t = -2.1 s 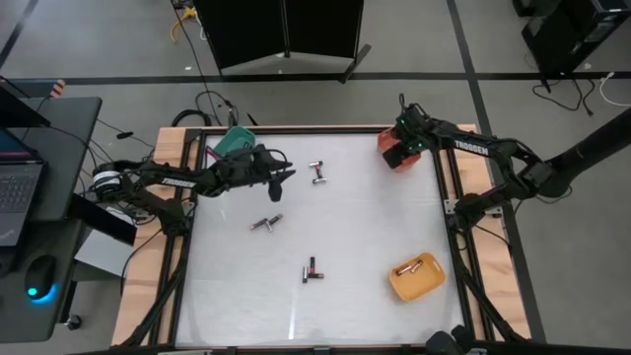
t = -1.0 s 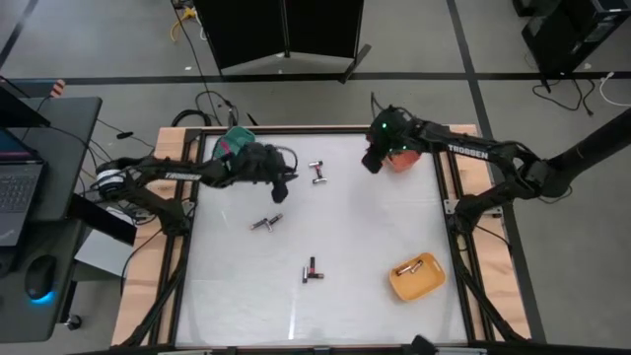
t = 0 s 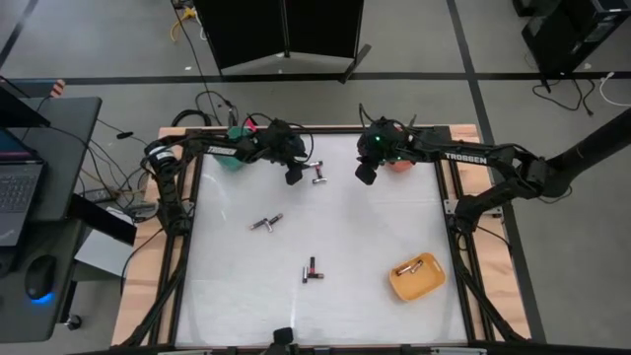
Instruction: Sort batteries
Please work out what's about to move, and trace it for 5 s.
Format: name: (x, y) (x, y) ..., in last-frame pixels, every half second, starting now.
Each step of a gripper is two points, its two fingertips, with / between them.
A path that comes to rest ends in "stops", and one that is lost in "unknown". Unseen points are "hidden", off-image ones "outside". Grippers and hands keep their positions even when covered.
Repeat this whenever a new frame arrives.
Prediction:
silver battery: (315, 164) (315, 164) (315, 164) (315, 164) (315, 164) (315, 163) (315, 163) (313, 156) (310, 145) (317, 159) (317, 181)
robot's left gripper: (307, 156)/(310, 167) (311, 157)/(314, 167) (310, 157)/(312, 167) (307, 156)/(309, 164) (307, 158)/(309, 168) (310, 158)/(312, 169) (312, 159)/(312, 165) (309, 154)/(310, 156) (313, 138)/(314, 140) (317, 159)/(318, 161) (317, 179)/(317, 182)
robot's right gripper: (357, 160)/(360, 155) (356, 160)/(358, 155) (356, 159)/(358, 155) (356, 159)/(358, 155) (356, 159)/(358, 155) (355, 160)/(357, 156) (355, 160)/(357, 156) (355, 160)/(357, 157) (362, 159)/(363, 157) (349, 174)/(349, 171) (325, 188)/(326, 180)

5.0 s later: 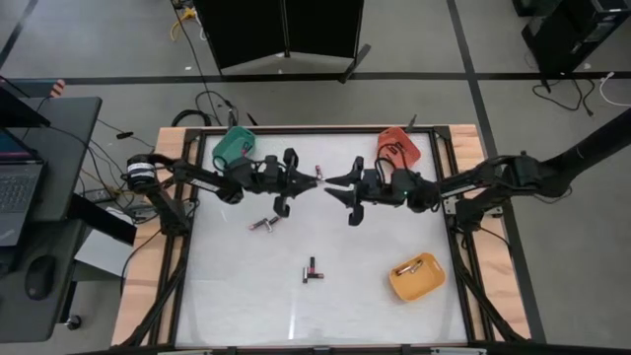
silver battery: (317, 181) (319, 186) (324, 187) (329, 186) (339, 179) hidden hidden hidden hidden hidden (431, 268)
robot's left gripper: (317, 179)/(317, 182) (320, 185)/(320, 188) (323, 186)/(322, 189) (327, 187)/(326, 191) (328, 185)/(327, 196) (327, 184)/(327, 195) (326, 184)/(326, 195) (325, 184)/(326, 195) (325, 185)/(325, 196) (322, 187)/(322, 197) (298, 189)/(299, 199)
robot's right gripper: (325, 188)/(326, 180) (322, 189)/(323, 175) (321, 188)/(322, 180) (322, 187)/(323, 183) (340, 187)/(340, 183) (381, 239)/(382, 236) (416, 267)/(417, 263) (427, 272)/(427, 269) (426, 271)/(427, 267) (422, 271)/(423, 263) (404, 239)/(404, 234)

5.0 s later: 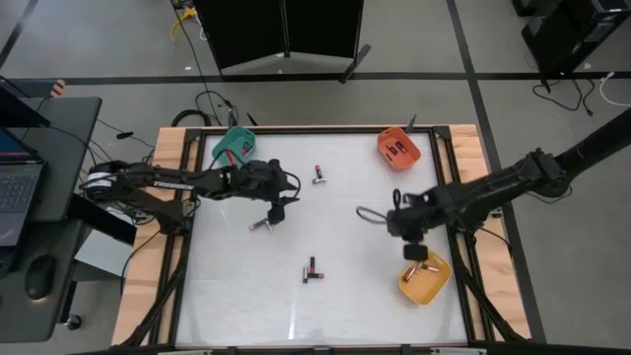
black and copper battery: (258, 224) hidden (258, 224) (258, 224) (259, 225) hidden (289, 204) (309, 195) (330, 186) (337, 185) (341, 179)
robot's left gripper: (298, 189)/(299, 199) (267, 208)/(269, 213) (248, 219)/(252, 229) (251, 219)/(256, 230) (250, 221)/(255, 231) (250, 224)/(251, 227) (263, 211)/(264, 213) (311, 194)/(311, 197) (332, 186)/(332, 188) (340, 187)/(340, 189) (339, 182)/(340, 189)
robot's right gripper: (404, 239)/(404, 234) (356, 208)/(356, 208) (355, 207)/(355, 206) (354, 206)/(354, 206) (354, 206)/(354, 206) (352, 205)/(352, 204) (352, 202)/(352, 202) (343, 194)/(343, 193) (337, 187)/(338, 179) (337, 189)/(338, 180) (338, 183)/(338, 179)

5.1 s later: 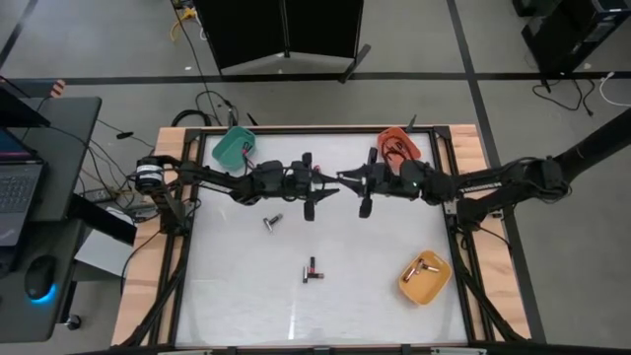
black and copper battery: (341, 177) hidden hidden hidden hidden hidden hidden hidden hidden hidden (389, 156)
silver battery: hidden hidden hidden hidden (319, 180) (319, 180) (319, 180) (319, 181) (320, 183) (330, 188) (331, 189)
black and red battery: (318, 172) (318, 172) (318, 172) (318, 172) (318, 172) (318, 172) (318, 172) (321, 171) (328, 169) (335, 167) (342, 165)
robot's left gripper: (339, 180)/(339, 189) (335, 180)/(337, 190) (335, 180)/(336, 191) (334, 182)/(335, 192) (327, 180)/(329, 190) (313, 182)/(315, 190) (313, 177)/(317, 189) (317, 177)/(320, 187) (317, 185)/(317, 187) (329, 187)/(329, 190) (331, 189)/(331, 192)
robot's right gripper: (337, 178)/(337, 174) (361, 140)/(363, 137) (388, 144)/(391, 142) (389, 151)/(392, 149) (388, 145)/(395, 139) (376, 156)/(376, 156) (368, 162)/(370, 159) (369, 162)/(370, 160) (368, 165)/(369, 163) (348, 186)/(348, 183) (343, 190)/(344, 182)

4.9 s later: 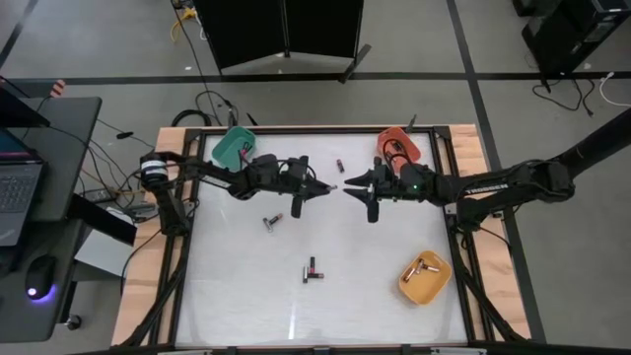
silver battery: (330, 188) (334, 191) (336, 192) (339, 195) (349, 205) hidden hidden hidden (431, 271) stops
black and red battery: (340, 166) (348, 164) (356, 161) (364, 159) (373, 157) (379, 155) stops
robot's left gripper: (330, 188)/(330, 191) (336, 192)/(336, 195) (337, 192)/(337, 195) (337, 191)/(337, 194) (335, 185)/(334, 197) (333, 185)/(333, 197) (333, 185)/(333, 197) (333, 185)/(333, 197) (334, 191)/(333, 203) (312, 204)/(312, 217) (301, 218)/(301, 232)
robot's right gripper: (343, 189)/(345, 182) (340, 195)/(341, 186) (337, 196)/(338, 189) (338, 195)/(338, 191) (348, 205)/(348, 202) (410, 252)/(411, 249) (424, 272)/(425, 269) (422, 274)/(425, 267) (406, 267)/(409, 258) (357, 258)/(357, 248) (327, 267)/(327, 255)

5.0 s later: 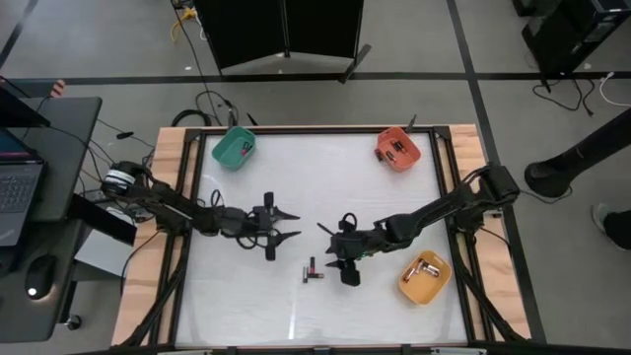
black and red battery: (315, 276) (315, 276) (315, 276) (315, 276) (315, 276) (315, 276) (315, 276) (315, 278) (322, 268) (323, 259) (323, 259)
robot's left gripper: (301, 218)/(301, 232) (298, 226)/(299, 239) (297, 228)/(298, 241) (296, 225)/(298, 238) (296, 225)/(298, 239) (296, 226)/(298, 239) (296, 226)/(298, 239) (296, 226)/(298, 239) (300, 234)/(300, 248) (320, 252)/(319, 271) (325, 257)/(324, 269)
robot's right gripper: (327, 267)/(327, 255) (319, 265)/(319, 252) (322, 279)/(322, 266) (319, 280)/(318, 267) (319, 280)/(319, 267) (319, 281)/(320, 271) (322, 281)/(322, 272) (323, 282)/(323, 278) (330, 274)/(329, 271) (328, 261)/(328, 257) (328, 260)/(328, 256)

